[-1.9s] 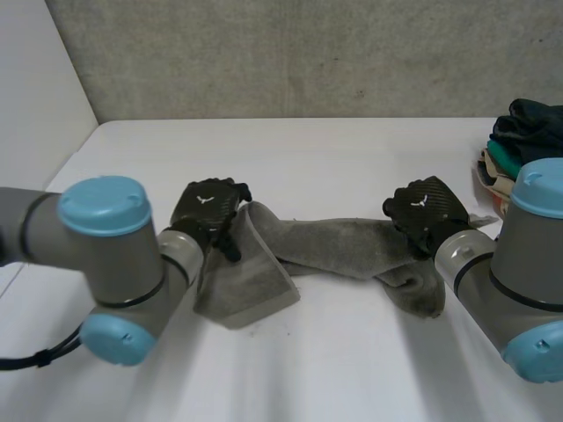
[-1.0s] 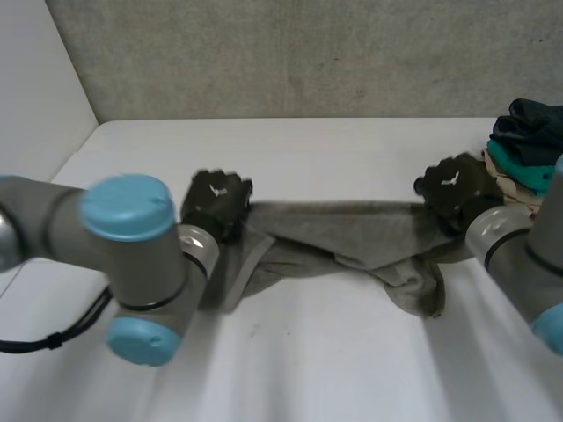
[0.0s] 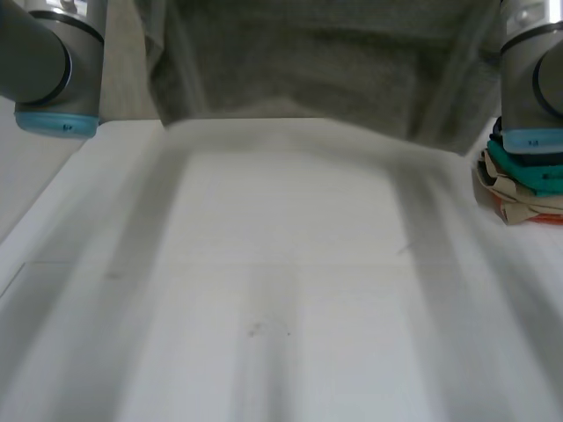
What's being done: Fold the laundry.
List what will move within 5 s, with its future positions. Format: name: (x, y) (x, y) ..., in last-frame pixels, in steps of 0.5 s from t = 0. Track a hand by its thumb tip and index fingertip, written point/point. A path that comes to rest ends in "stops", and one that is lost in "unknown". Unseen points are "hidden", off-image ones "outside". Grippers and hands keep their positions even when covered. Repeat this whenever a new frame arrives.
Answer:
gray towel: (321, 57) (303, 152) (312, 202) (311, 201) (310, 200) (311, 204) (317, 210) (309, 81) (309, 187) (307, 263) (308, 239)
left robot hand: outside (170, 181)/(187, 150) (171, 241)/(188, 210) (168, 239)/(179, 212) (165, 236)/(171, 214) (141, 206)/(148, 187) (158, 187)/(169, 165) (123, 75)/(129, 56) (129, 180)/(137, 162) (140, 248)/(149, 230) (158, 206)/(169, 170)
right robot hand: outside (428, 184)/(416, 153) (431, 248)/(412, 218) (435, 247)/(416, 216) (438, 246)/(420, 215) (474, 205)/(452, 179) (478, 180)/(461, 159) (487, 75)/(472, 43) (481, 175)/(464, 150) (467, 241)/(448, 220) (449, 223)/(428, 180)

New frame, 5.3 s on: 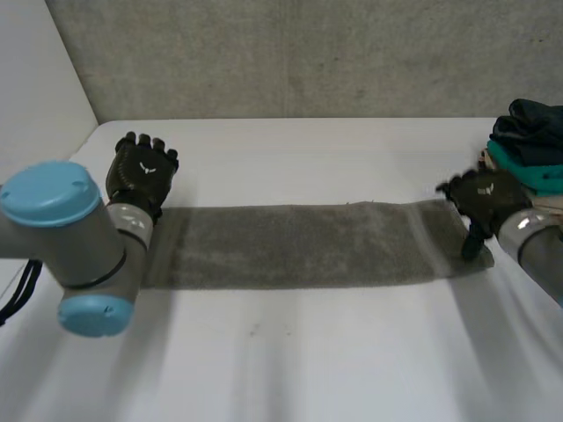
gray towel: (311, 245) (322, 250) (321, 254) (320, 257) (316, 256) (311, 262) (309, 274) (307, 276) (301, 268) (336, 199) (479, 106)
left robot hand: (158, 215)/(174, 156) (167, 251)/(187, 180) (175, 247)/(199, 172) (187, 244)/(214, 165) (213, 244)/(241, 161) (248, 244)/(276, 158) (271, 267)/(292, 184) (266, 281)/(288, 196) (273, 252)/(306, 160) (269, 231)/(303, 133) (294, 227)/(342, 122)
right robot hand: (468, 256)/(439, 188) (506, 266)/(488, 232) (367, 287)/(338, 248) (261, 301)/(224, 260) (282, 289)/(251, 252) (315, 271)/(288, 218) (353, 267)/(327, 189) (351, 303)/(319, 231) (329, 319)/(290, 252) (361, 217)/(333, 163) outside

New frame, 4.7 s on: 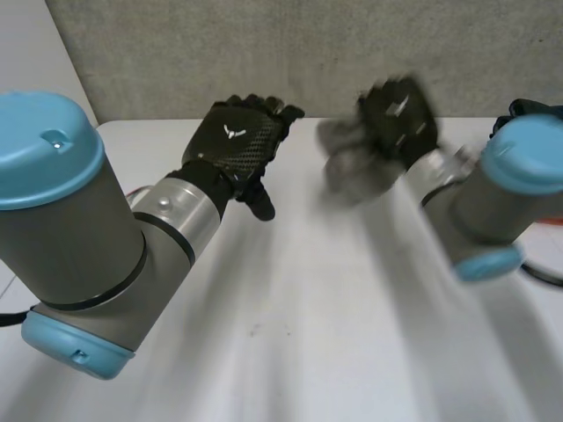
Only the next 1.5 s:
gray towel: (362, 158) (556, 70) (555, 97) (555, 106)
left robot hand: (267, 215)/(302, 113) (312, 235)/(369, 128) (320, 247)/(379, 141) (323, 230)/(379, 108)

